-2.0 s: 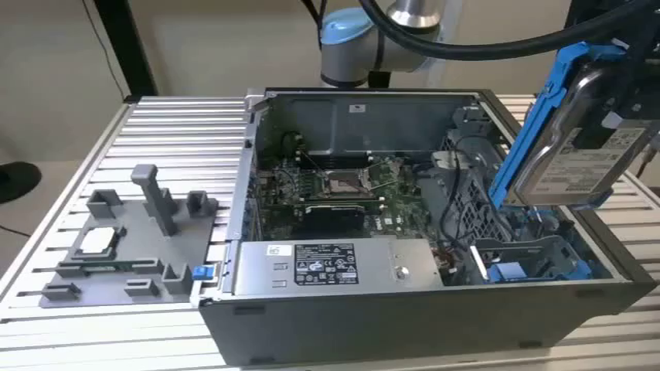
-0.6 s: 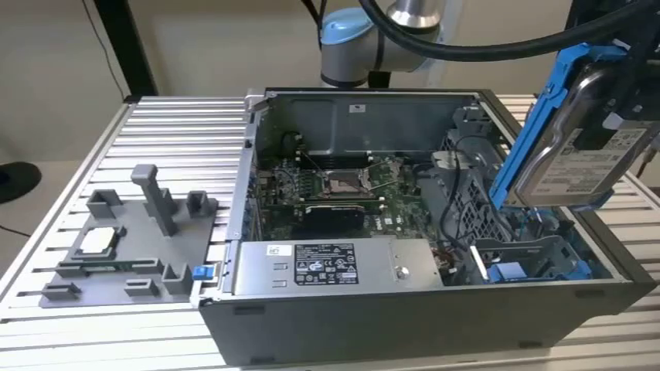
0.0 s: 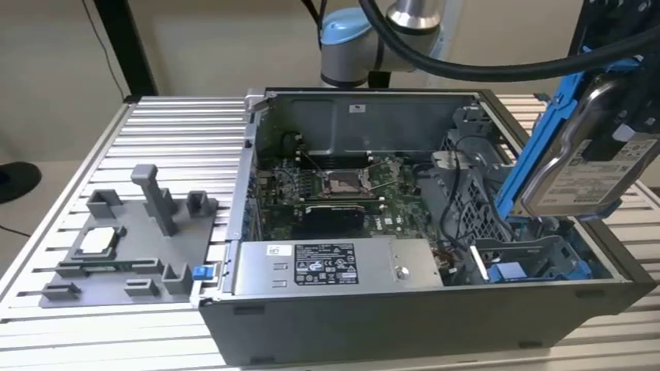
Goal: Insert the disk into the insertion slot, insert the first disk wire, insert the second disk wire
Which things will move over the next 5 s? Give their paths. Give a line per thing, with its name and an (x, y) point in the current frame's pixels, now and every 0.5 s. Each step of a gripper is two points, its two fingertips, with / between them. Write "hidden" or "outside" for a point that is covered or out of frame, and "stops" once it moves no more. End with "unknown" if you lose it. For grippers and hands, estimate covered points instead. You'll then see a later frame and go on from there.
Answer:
hard disk in blue caddy: (586, 142) (590, 150) (592, 154) (591, 156) (586, 164) (581, 173) (575, 182) (570, 188) (566, 194) (562, 198) (560, 202)
gripper: (611, 125)/(611, 125) (614, 131)/(614, 131) (615, 132)/(615, 132) (613, 134)/(613, 134) (607, 140)/(607, 140) (602, 146)/(602, 146) (595, 153)/(595, 153) (590, 157)/(590, 157) (584, 160)/(584, 160) (582, 164)/(582, 164) (577, 166)/(577, 166)

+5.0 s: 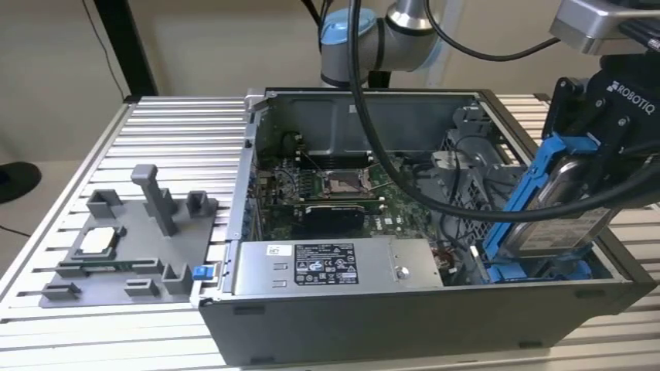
hard disk in blue caddy: (560, 202) (554, 205) (549, 211) (545, 216) (543, 219) (529, 245) (519, 264) stops
gripper: (577, 166)/(577, 166) (571, 167)/(571, 167) (565, 171)/(565, 171) (561, 175)/(561, 175) (559, 177)/(559, 177) (543, 146)/(591, 198) (548, 140)/(597, 192) (545, 137)/(594, 188) (547, 135)/(596, 185) (547, 130)/(595, 179) (540, 125)/(586, 171)

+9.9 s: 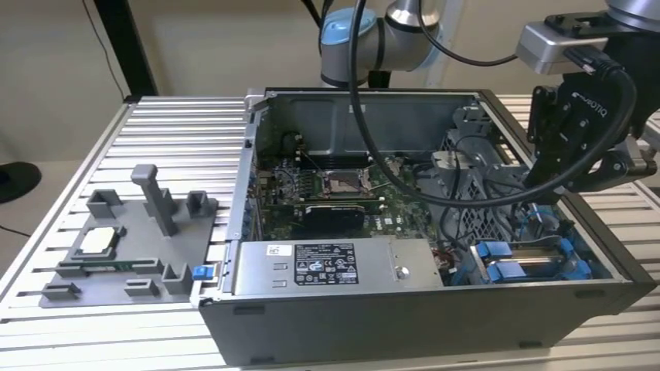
gripper: (539, 127)/(584, 174) (538, 128)/(583, 175) (553, 158)/(553, 158) (553, 158)/(553, 158) (553, 158)/(553, 158) (555, 160)/(555, 160) (558, 164)/(558, 164) (563, 169)/(563, 169) (567, 175)/(567, 175) (568, 180)/(568, 180) (569, 185)/(569, 185)

